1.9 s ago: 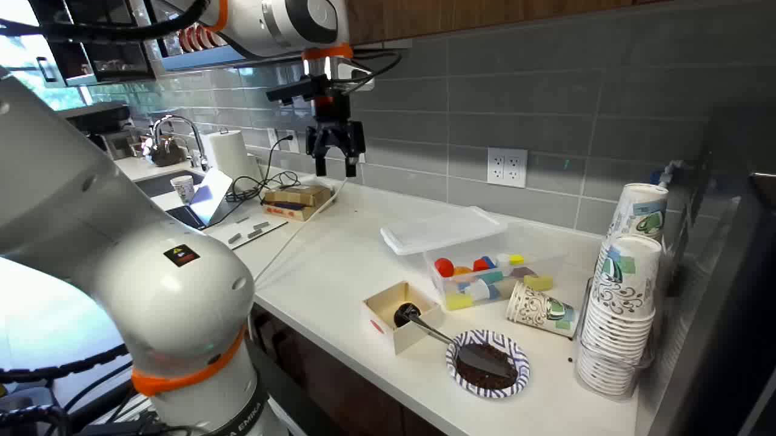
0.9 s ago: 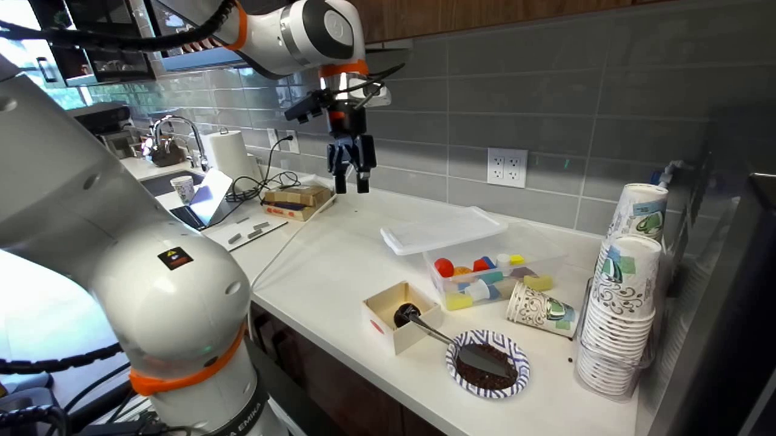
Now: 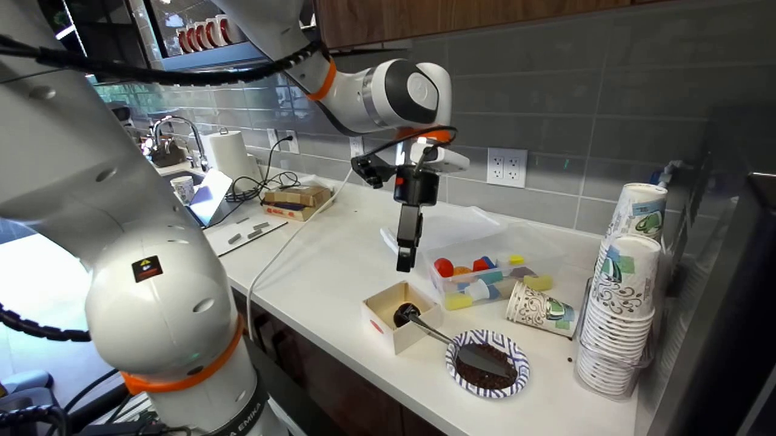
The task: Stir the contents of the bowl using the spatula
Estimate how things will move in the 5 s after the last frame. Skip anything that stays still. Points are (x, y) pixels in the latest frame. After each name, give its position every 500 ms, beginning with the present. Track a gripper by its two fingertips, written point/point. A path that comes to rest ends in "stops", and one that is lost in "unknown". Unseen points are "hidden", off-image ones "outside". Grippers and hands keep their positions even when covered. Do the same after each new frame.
patterned paper bowl with brown contents: (487, 363) (487, 363) (487, 363) (486, 363) (482, 366) (475, 373) stops
gripper: (405, 269)/(408, 266) (404, 312)/(421, 302) (409, 333)/(431, 319) (406, 344)/(430, 330) (413, 341)/(436, 329) (429, 328)/(452, 316) (433, 336)/(458, 324) (445, 330)/(472, 319) (443, 325)/(476, 317) (440, 315)/(476, 310) (439, 316)/(477, 313)

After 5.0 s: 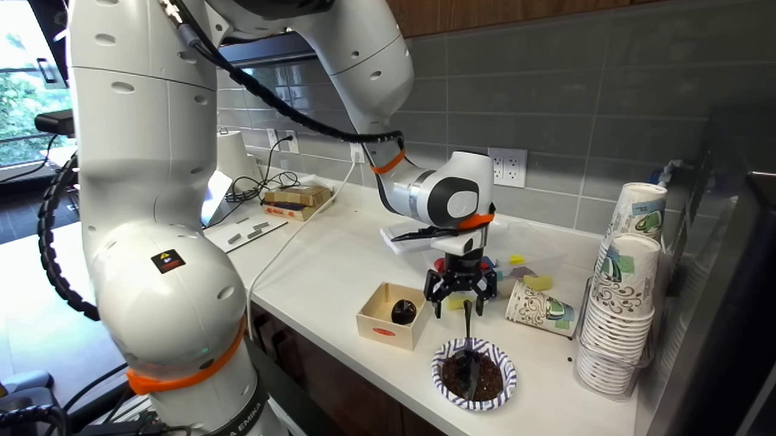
metal spatula with black handle: (468, 356) (468, 356) (468, 356) (472, 357) (476, 349) (478, 315) (481, 300) (466, 299) (434, 312) (419, 324) (427, 332)
clear plastic lid: (443, 229) (443, 229) (443, 229) (443, 229) (443, 229) (440, 230) (431, 235) (426, 239) stops
gripper: (439, 316)/(477, 313) (441, 324)/(479, 322) (446, 329)/(474, 328) (459, 330)/(465, 330) (465, 327)/(469, 327) (462, 295)/(467, 295) (457, 272)/(462, 271) (443, 271)/(448, 270) (400, 279)/(404, 277) (387, 301)/(390, 299) (398, 301)/(401, 299)

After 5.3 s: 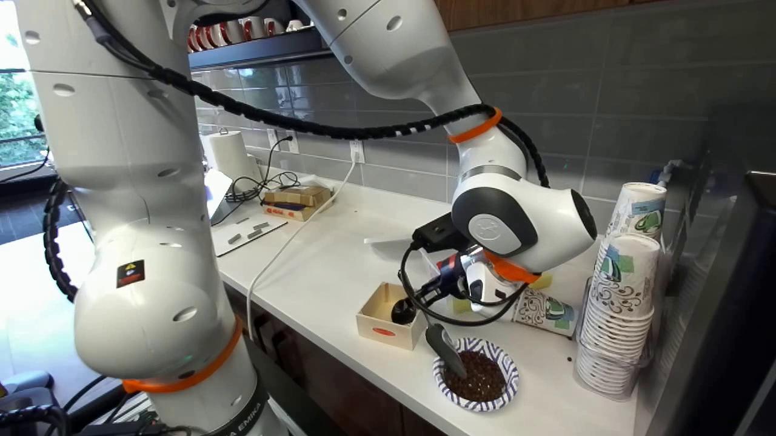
metal spatula with black handle: (438, 333) (440, 340) (454, 337) (457, 329) (447, 316) (434, 325) (440, 340) (452, 344) (449, 335) (439, 322) (429, 332)
clear plastic lid: (426, 241) (418, 256) stops
gripper: (407, 304)/(410, 302) (408, 310)/(411, 307) (424, 310)/(427, 308) (428, 303)/(431, 300) (420, 292)/(423, 289) (406, 293)/(409, 291) (416, 314)/(420, 312) (432, 321)/(436, 318) (432, 304)/(436, 302) (414, 291)/(418, 288) (404, 300)/(408, 298)

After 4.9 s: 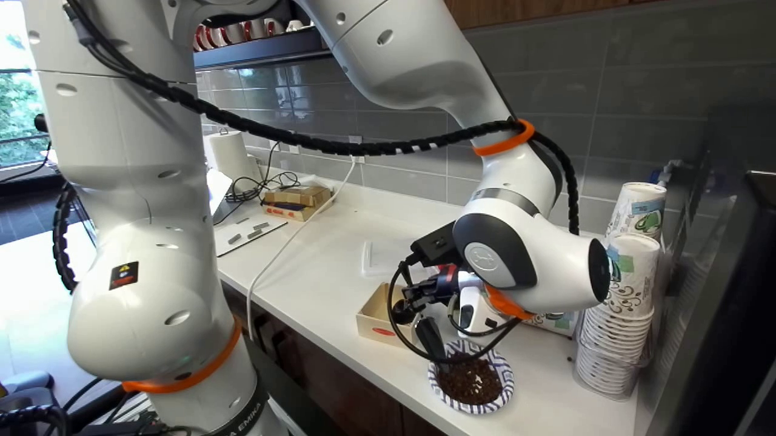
metal spatula with black handle: (424, 326) (443, 348) (457, 354) (460, 345) (455, 329) (451, 316) (443, 314) (436, 313) (442, 326) (451, 342) (460, 355)
patterned paper bowl with brown contents: (470, 377) (470, 384) (475, 391) (476, 391) (476, 387) (475, 383) (475, 376) stops
gripper: (403, 295)/(407, 292) (418, 321)/(422, 318) (436, 331)/(440, 329) (442, 312)/(446, 310) (432, 295)/(436, 292) (430, 281)/(434, 279) (425, 267)/(428, 265) (415, 276)/(419, 274) (426, 298)/(430, 297) (449, 315)/(454, 313) (454, 300)/(458, 299)

